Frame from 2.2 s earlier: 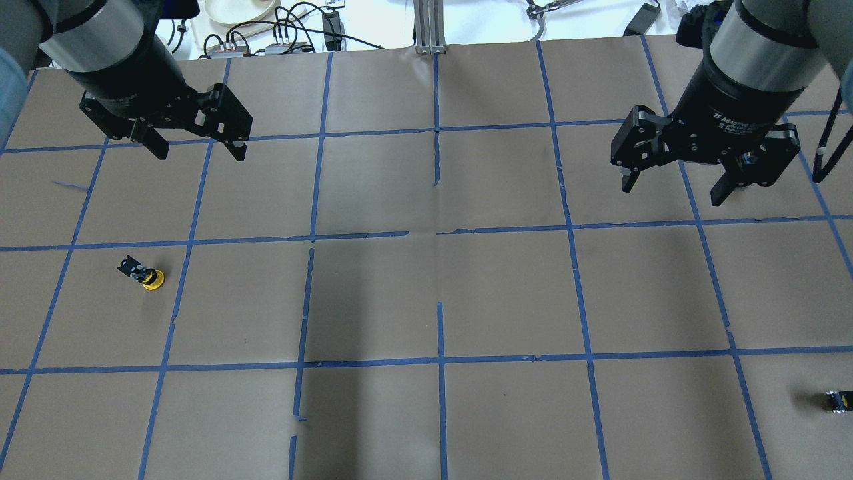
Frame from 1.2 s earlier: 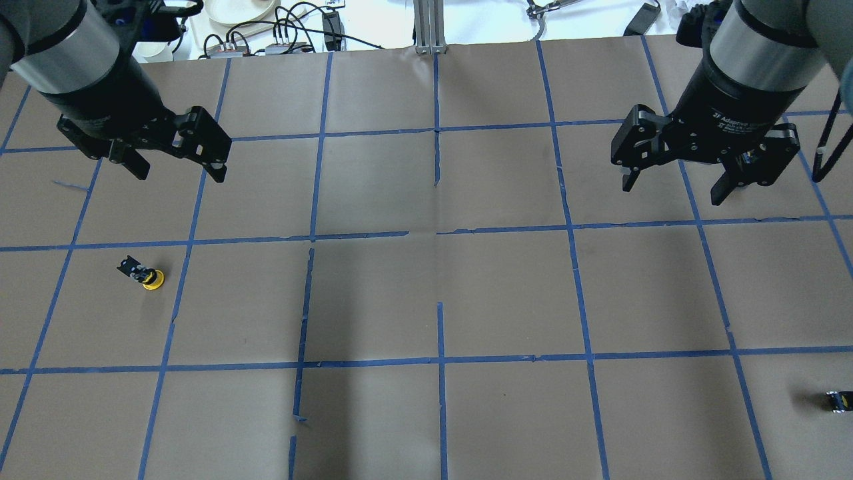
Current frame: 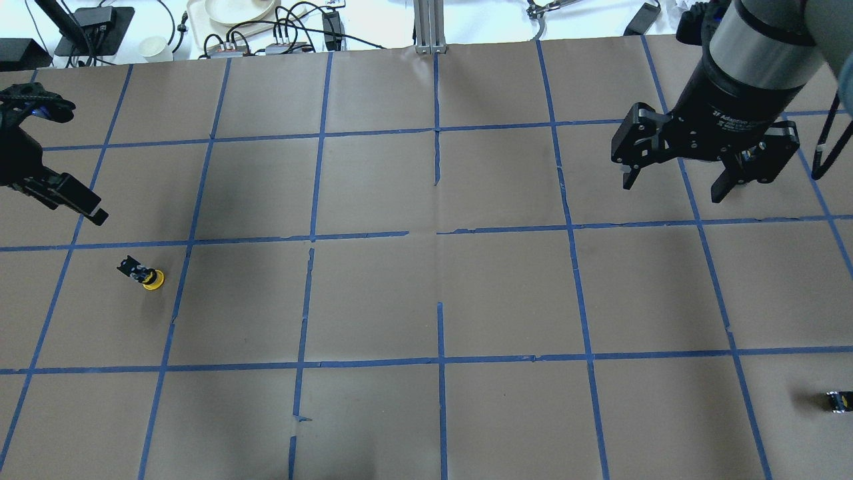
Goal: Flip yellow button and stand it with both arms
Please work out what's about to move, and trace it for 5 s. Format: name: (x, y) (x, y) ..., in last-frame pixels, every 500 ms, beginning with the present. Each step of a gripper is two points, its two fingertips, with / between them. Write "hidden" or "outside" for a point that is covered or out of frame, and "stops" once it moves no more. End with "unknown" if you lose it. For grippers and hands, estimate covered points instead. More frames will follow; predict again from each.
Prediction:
yellow push button: (141, 273) (141, 273) (141, 273) (141, 273) (141, 273) (143, 269) (144, 263) (184, 253) (258, 240) (340, 189) (370, 152)
robot's left gripper: (56, 205)/(99, 219) (84, 222)/(123, 239) (105, 251)/(142, 270) (113, 258)/(149, 278) (119, 256)/(152, 278) (125, 258)/(155, 278) (134, 262)/(148, 272) (156, 243)/(171, 251) (245, 233)/(256, 235) (330, 188)/(335, 179) (382, 144)/(382, 122)
robot's right gripper: (630, 183)/(710, 196) (627, 168)/(705, 181) (625, 189)/(702, 201) (628, 200)/(706, 213) (631, 207)/(710, 219) (633, 211)/(714, 223) (633, 219)/(714, 235) (637, 212)/(716, 235) (615, 197)/(686, 235) (585, 173)/(641, 229) (558, 140)/(595, 210)

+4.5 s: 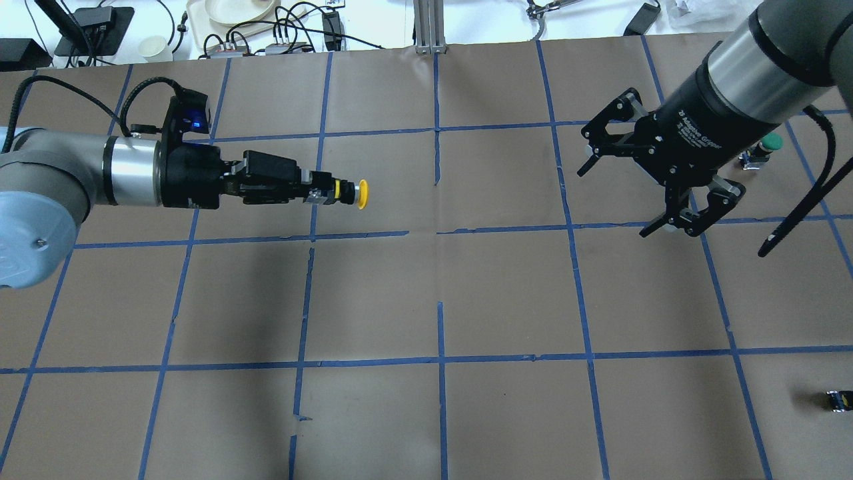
yellow push button: (337, 192) (367, 155) (398, 118) (404, 109) (404, 109) (404, 109) (404, 109) (404, 111) (407, 111) stops
robot's left gripper: (323, 192)/(329, 184) (380, 146)/(381, 126) (397, 122)/(393, 96) (398, 117)/(394, 90) (399, 116)/(394, 91) (399, 117)/(394, 91) (399, 116)/(394, 91) (399, 117)/(395, 92) (404, 119)/(400, 95) (405, 120)/(401, 95) (399, 133)/(390, 83)
robot's right gripper: (587, 176)/(644, 230) (561, 143)/(599, 212) (528, 102)/(558, 181) (478, 99)/(511, 183) (455, 77)/(485, 166) (443, 68)/(470, 157) (437, 64)/(462, 151) (429, 68)/(451, 146) (426, 82)/(441, 135) (426, 90)/(437, 128) (427, 89)/(437, 128)

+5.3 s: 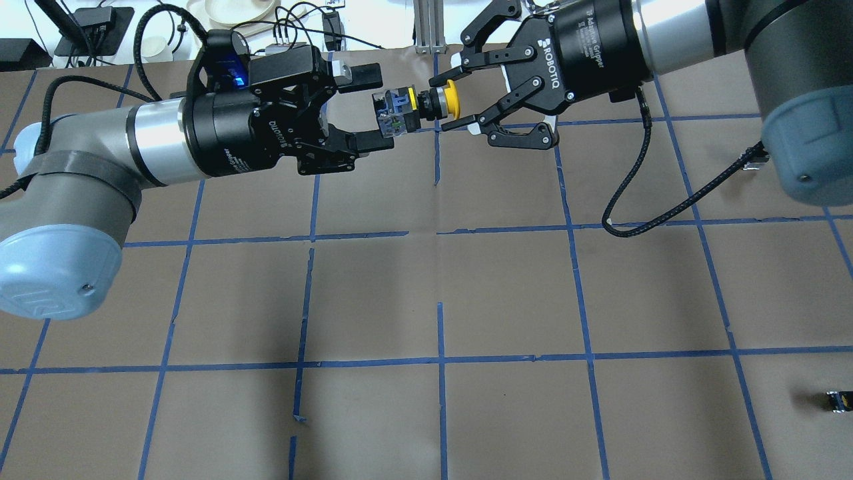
yellow push button: (416, 107) (498, 126) (580, 149) (674, 194) (741, 226) (793, 246) (806, 247) (809, 245) (809, 246) (805, 252) (802, 257)
robot's left gripper: (395, 136)/(386, 79) (364, 169)/(384, 130) (305, 153)/(344, 128) (229, 155)/(288, 153) (194, 167)/(261, 166) (182, 169)/(250, 162) stops
robot's right gripper: (436, 87)/(446, 126) (520, 83)/(531, 117) (589, 125)/(607, 151) (692, 176)/(716, 197) (771, 215)/(799, 233) (793, 227)/(818, 244) (815, 231)/(839, 246) (810, 226)/(832, 241) (816, 226)/(838, 240) (808, 232)/(830, 247) (805, 239)/(827, 253)

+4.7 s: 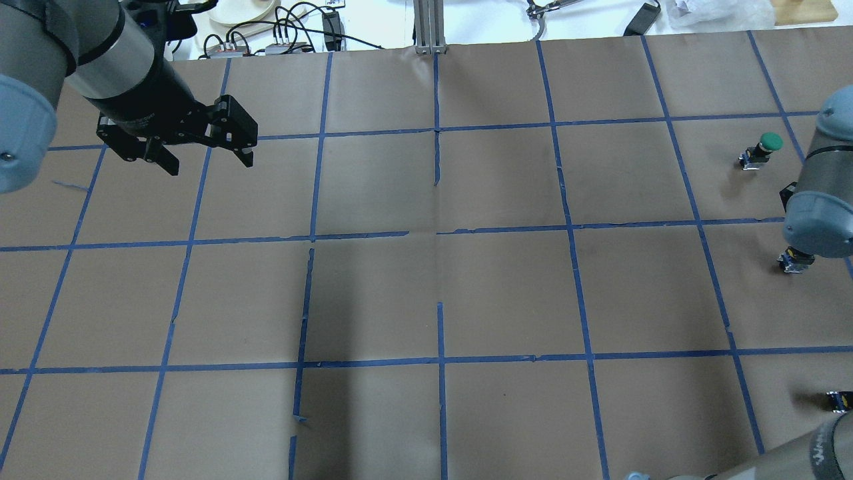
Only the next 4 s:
robot's right gripper: (808, 234)/(830, 249) (802, 242)/(825, 258) (795, 229)/(842, 260) (784, 215)/(844, 245) (748, 186)/(815, 216) (655, 198)/(732, 218) (614, 226)/(696, 239) (619, 234)/(698, 238) (647, 225)/(729, 230)

